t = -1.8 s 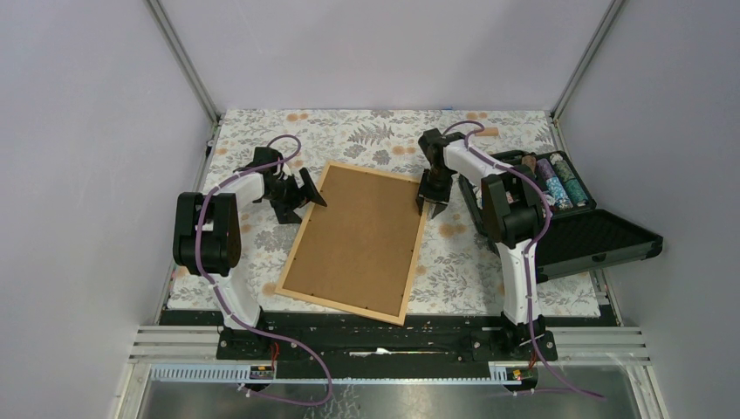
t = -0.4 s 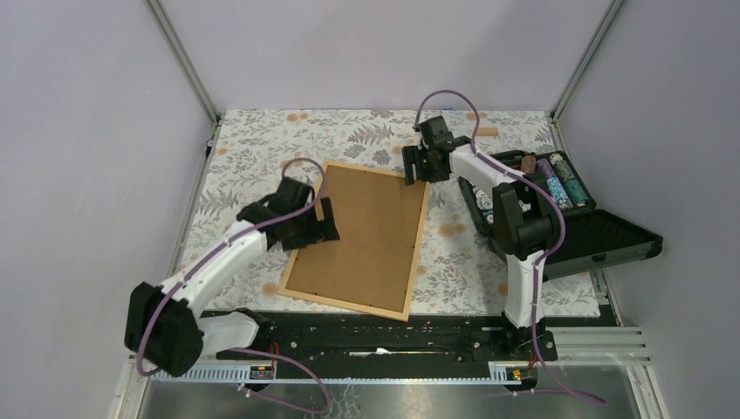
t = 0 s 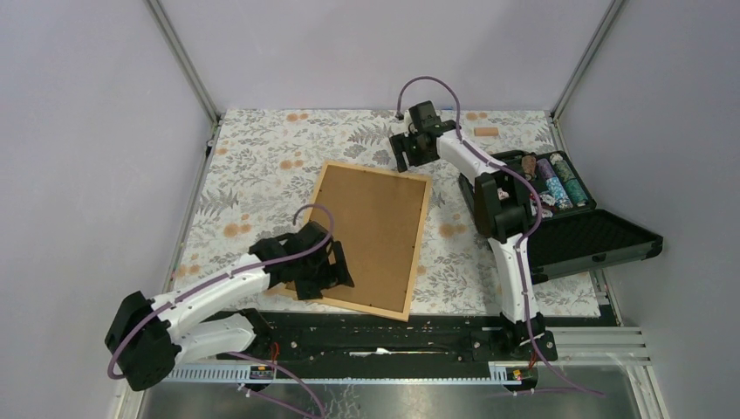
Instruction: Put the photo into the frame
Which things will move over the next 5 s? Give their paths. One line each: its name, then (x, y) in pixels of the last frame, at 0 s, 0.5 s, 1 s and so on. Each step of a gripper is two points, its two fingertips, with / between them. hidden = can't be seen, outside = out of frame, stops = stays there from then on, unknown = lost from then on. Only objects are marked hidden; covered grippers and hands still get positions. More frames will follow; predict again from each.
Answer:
wooden picture frame: (361, 237) (361, 237) (363, 222) (356, 226) (371, 232) stops
robot's left gripper: (323, 295)/(352, 284) (355, 308)/(384, 294) (317, 279)/(345, 263) (281, 243)/(310, 231) (290, 233)/(317, 220) stops
robot's right gripper: (400, 170)/(421, 163) (400, 177)/(418, 172) (423, 186)/(436, 186) (420, 247)/(437, 247) (431, 239)/(445, 241) (445, 266)/(452, 267) (443, 267)/(448, 268) stops

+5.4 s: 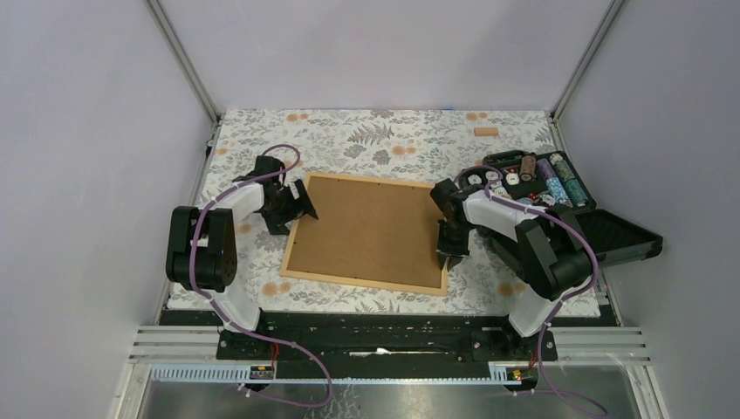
robot's right gripper: (442, 270)/(446, 271) (443, 270)/(447, 271) (441, 269)/(455, 267) (417, 226)/(433, 229) (449, 221)/(457, 223) (456, 226)/(462, 227) (455, 226)/(461, 226) (460, 223)/(465, 224) (456, 223)/(460, 224) stops

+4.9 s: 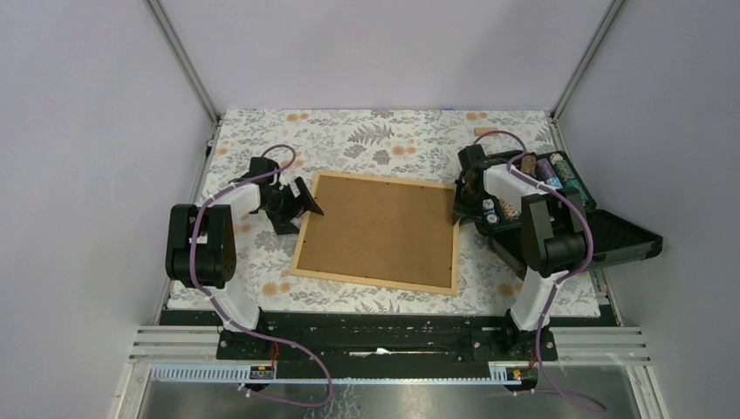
wooden picture frame: (380, 231) (380, 231) (375, 229) (372, 228) (370, 228) (370, 228) (370, 228) (367, 218) (360, 214) (343, 203) (325, 192)
robot's left gripper: (301, 231)/(323, 214) (301, 231)/(323, 214) (300, 231)/(323, 214) (292, 228)/(315, 211) (304, 211)/(330, 201) (373, 234)/(395, 254) (403, 268)/(411, 305) (399, 250)/(407, 276) (394, 242)/(394, 245) (392, 174)/(396, 178) (298, 153)/(301, 151)
robot's right gripper: (454, 224)/(458, 225) (452, 225)/(457, 226) (449, 225)/(455, 227) (428, 210)/(446, 215) (428, 260)/(443, 261) (439, 276)/(450, 278) (445, 279)/(445, 279) (440, 269)/(440, 269) (440, 263)/(440, 263) (469, 145)/(505, 154) (467, 172)/(503, 181)

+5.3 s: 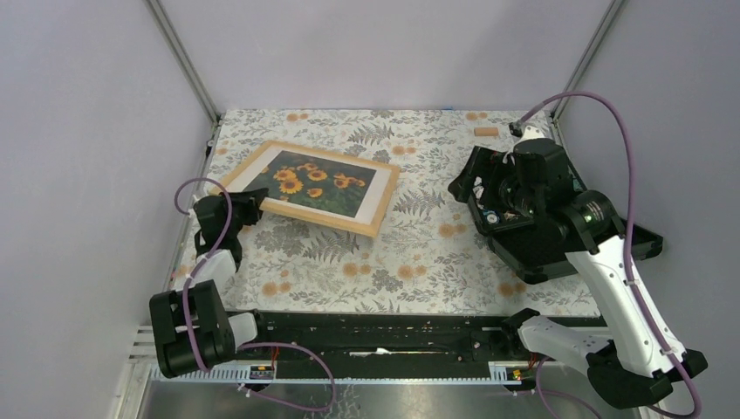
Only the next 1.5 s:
wooden picture frame: (313, 185) (295, 170) (280, 157) (281, 164)
robot's left gripper: (265, 191)/(264, 187) (244, 186)/(242, 183) (238, 188)/(235, 158) (238, 189)/(245, 156)
robot's right gripper: (451, 186)/(485, 193) (450, 198)/(483, 206) (451, 201)/(484, 209) (479, 181)/(515, 187)

